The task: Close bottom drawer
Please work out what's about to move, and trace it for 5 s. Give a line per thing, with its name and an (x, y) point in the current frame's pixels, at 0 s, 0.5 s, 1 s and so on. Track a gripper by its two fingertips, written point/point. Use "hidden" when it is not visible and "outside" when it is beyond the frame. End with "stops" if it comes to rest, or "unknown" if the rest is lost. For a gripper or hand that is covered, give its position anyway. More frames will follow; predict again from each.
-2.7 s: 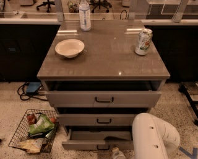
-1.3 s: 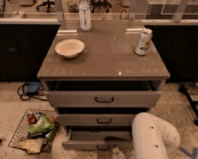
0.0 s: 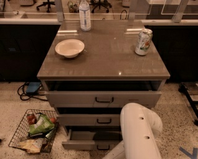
robot gripper: (113, 152)/(116, 152) (115, 152)/(118, 152) (118, 152)/(121, 152) (120, 152)/(123, 152) (121, 152)/(123, 152) (121, 152)/(123, 152) (121, 152)/(123, 152) (121, 152)/(123, 151) (121, 152)/(123, 151) (121, 149)/(124, 149) (120, 148)/(123, 148)

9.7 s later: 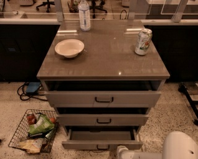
gray drawer with black handle: (102, 140) (102, 140) (102, 140) (102, 140) (102, 138) (102, 138) stops
robot gripper: (119, 147)/(122, 147) (119, 147)/(122, 147) (119, 147)/(122, 147) (119, 147)/(122, 146) (119, 146)/(122, 146) (118, 146)/(122, 146) (118, 147)/(121, 147) (118, 147)/(121, 147) (118, 147)/(122, 147) (120, 143)/(123, 143) (120, 142)/(123, 142)

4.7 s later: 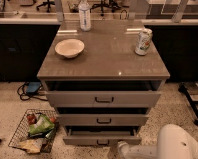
robot gripper: (120, 143)/(123, 143) (119, 142)/(123, 142) (119, 142)/(122, 142) (119, 144)/(122, 144) (118, 151)/(121, 151) (118, 157)/(121, 156) (116, 157)/(119, 157) (115, 152)/(118, 151) (114, 146)/(117, 145) (114, 143)/(117, 142) (114, 143)/(117, 142)

